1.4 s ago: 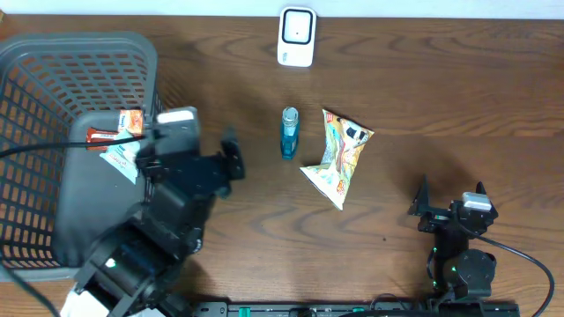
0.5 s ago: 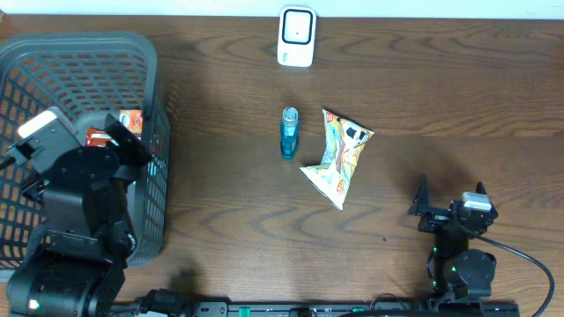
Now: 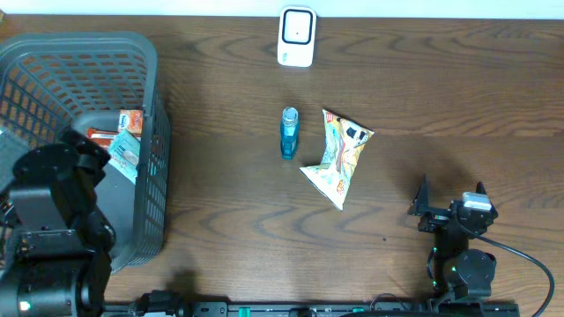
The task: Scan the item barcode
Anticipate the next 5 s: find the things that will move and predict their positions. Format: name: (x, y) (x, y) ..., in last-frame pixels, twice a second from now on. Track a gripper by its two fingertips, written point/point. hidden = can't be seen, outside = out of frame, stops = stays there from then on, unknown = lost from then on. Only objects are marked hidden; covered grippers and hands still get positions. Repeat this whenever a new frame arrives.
teal packet: (123, 156) (123, 155) (122, 155) (120, 152) (114, 147) (107, 147) (88, 168) (92, 172) (112, 158) (150, 136) (200, 112)
robot's left gripper: (13, 180)/(61, 131) (25, 173)/(58, 124) (88, 165)/(117, 131) (121, 173)/(143, 147) (129, 167)/(138, 157) (97, 149)/(107, 136) (81, 182)/(92, 167) (86, 192)/(98, 177) (102, 165)/(112, 152) (151, 135)/(163, 128) (197, 117)/(210, 112)

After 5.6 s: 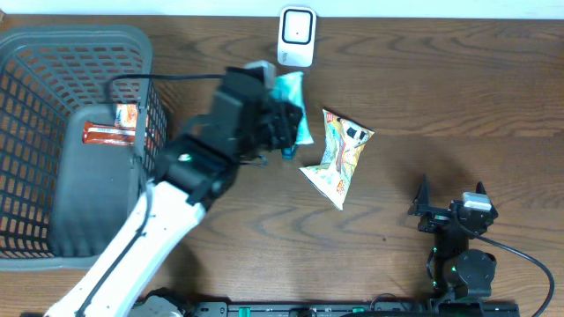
teal packet: (290, 108) (313, 141) stops
robot's left gripper: (285, 114)/(300, 113) (304, 132)/(319, 131) (304, 139)/(318, 139) (302, 139)/(320, 139) (300, 138)/(317, 138) (300, 138)/(318, 138) (313, 139)/(354, 147) (194, 84)/(253, 81) (42, 143)/(81, 102) (89, 158)/(116, 122) (105, 166)/(130, 134)

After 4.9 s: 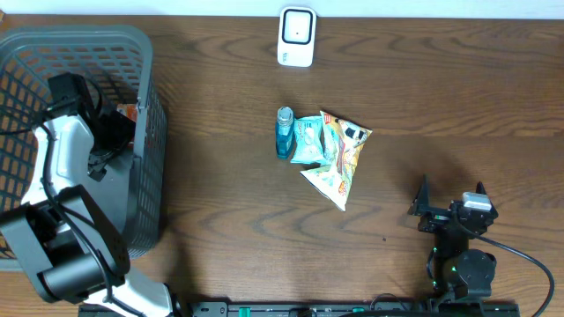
red snack bar: hidden hidden hidden (107, 143) (86, 119) (143, 104) (268, 161) (278, 170) (279, 179) stops
robot's left gripper: (103, 167)/(129, 134) (106, 163)/(131, 132) (115, 145)/(121, 138) (113, 162)/(114, 161) (54, 133)/(55, 132) (172, 104)/(174, 103) (274, 156)/(276, 156) (275, 172)/(283, 166) (247, 139)/(293, 129) (39, 145)/(85, 102) (66, 151)/(87, 111)

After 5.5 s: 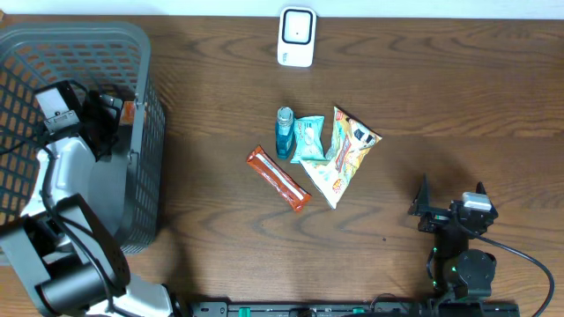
small orange packet: (127, 113) (127, 113) (127, 113) hidden hidden hidden hidden (87, 111) hidden hidden hidden
robot's left gripper: (105, 139)/(115, 101) (127, 143)/(126, 104) (135, 134)/(132, 96) (140, 130)/(137, 96) (146, 122)/(145, 111) (148, 124)/(148, 122) (91, 117)/(91, 115) (171, 134)/(173, 133) (261, 165)/(263, 164) (251, 172)/(253, 170) (255, 192)/(257, 191)

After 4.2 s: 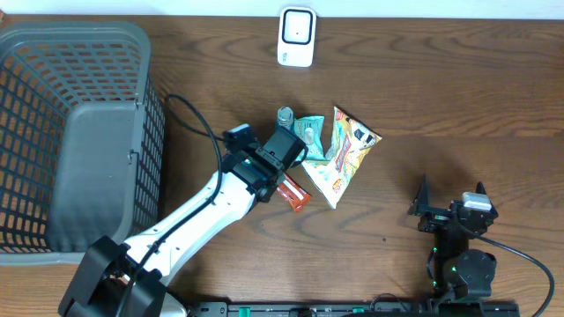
robot's left gripper: (251, 171)/(253, 170) (256, 176)/(258, 175) (260, 193)/(261, 191) (261, 199)/(274, 182) (237, 153)/(273, 128) (106, 47)/(169, 20) (206, 52)/(251, 85) (197, 58)/(251, 93) (155, 84)/(228, 119) (133, 92)/(210, 122) (75, 129)/(169, 148)
robot's right gripper: (426, 175)/(476, 183) (426, 175)/(476, 183) (426, 175)/(476, 183) (426, 175)/(476, 183) (426, 175)/(476, 183) (426, 175)/(476, 183) (426, 175)/(476, 183) (426, 175)/(476, 183) (426, 175)/(476, 183) (395, 181)/(431, 179) (378, 192)/(398, 187)

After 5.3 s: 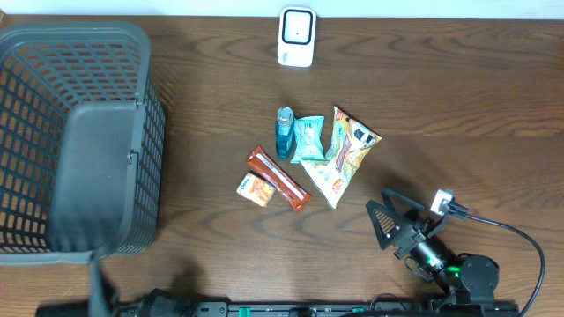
colourful snack bag: (341, 158) (341, 158) (341, 158) (332, 155) (345, 164) (348, 167) (351, 170) (354, 173) stops
robot's left gripper: outside/(93, 250) outside/(107, 257) (3, 280)/(119, 256) (12, 273)/(124, 253) (16, 269)/(127, 251) (16, 269)/(127, 251) (16, 269)/(127, 251) (18, 268)/(128, 250) (31, 231)/(124, 224) (73, 225)/(140, 216) (96, 225)/(160, 223)
robot's right gripper: (370, 203)/(382, 192) (365, 211)/(385, 212) (368, 160)/(399, 169) (338, 149)/(338, 149) (358, 158)/(358, 158) (342, 142)/(342, 142) (328, 168)/(328, 168) (327, 157)/(369, 150) (335, 154)/(374, 156) (326, 147)/(361, 150) (324, 157)/(356, 162)

